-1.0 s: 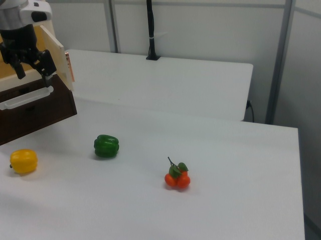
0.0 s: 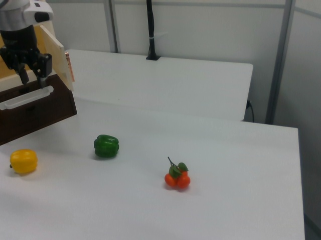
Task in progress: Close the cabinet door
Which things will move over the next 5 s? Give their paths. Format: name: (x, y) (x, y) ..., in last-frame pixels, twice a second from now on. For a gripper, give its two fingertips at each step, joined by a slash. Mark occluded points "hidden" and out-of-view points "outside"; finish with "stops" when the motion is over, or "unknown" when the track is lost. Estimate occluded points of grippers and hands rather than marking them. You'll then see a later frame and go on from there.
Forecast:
cream cabinet door: (58, 58) (58, 58) (58, 58) (58, 58) (52, 59) (43, 61) (33, 62) (28, 58) (23, 55) stops
gripper: (44, 87)/(27, 83) (44, 79)/(43, 79) (78, 65)/(78, 64) (95, 54)/(95, 54) (81, 57)/(81, 57) (63, 69)/(63, 69) (40, 71)/(40, 70) (18, 69)/(18, 69) outside outside outside

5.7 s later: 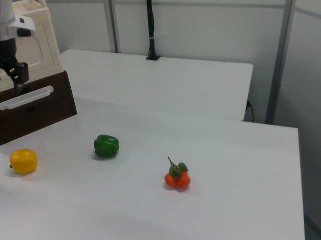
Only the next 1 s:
gripper: (18, 92)/outside (33, 94)/(9, 85) (41, 95)/(17, 88)

